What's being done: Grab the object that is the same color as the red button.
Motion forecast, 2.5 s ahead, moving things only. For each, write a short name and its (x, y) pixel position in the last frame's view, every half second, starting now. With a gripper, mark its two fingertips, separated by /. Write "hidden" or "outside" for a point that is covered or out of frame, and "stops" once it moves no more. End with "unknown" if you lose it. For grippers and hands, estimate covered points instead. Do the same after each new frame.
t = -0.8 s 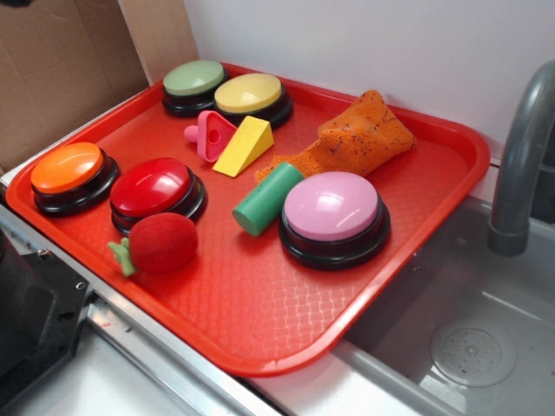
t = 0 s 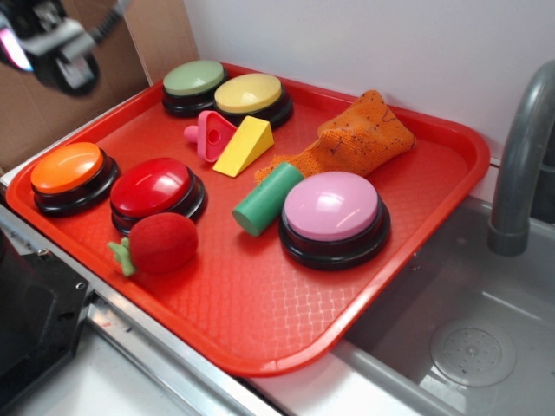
red plush tomato: (158, 245) (158, 245) (158, 245) (155, 247) (149, 248) (150, 174)
robot's right gripper: (43, 69)/(88, 86) (102, 156)/(156, 173) (126, 210)/(188, 226) (143, 245)/(207, 257) (144, 248)/(196, 256) (159, 140)/(201, 146)

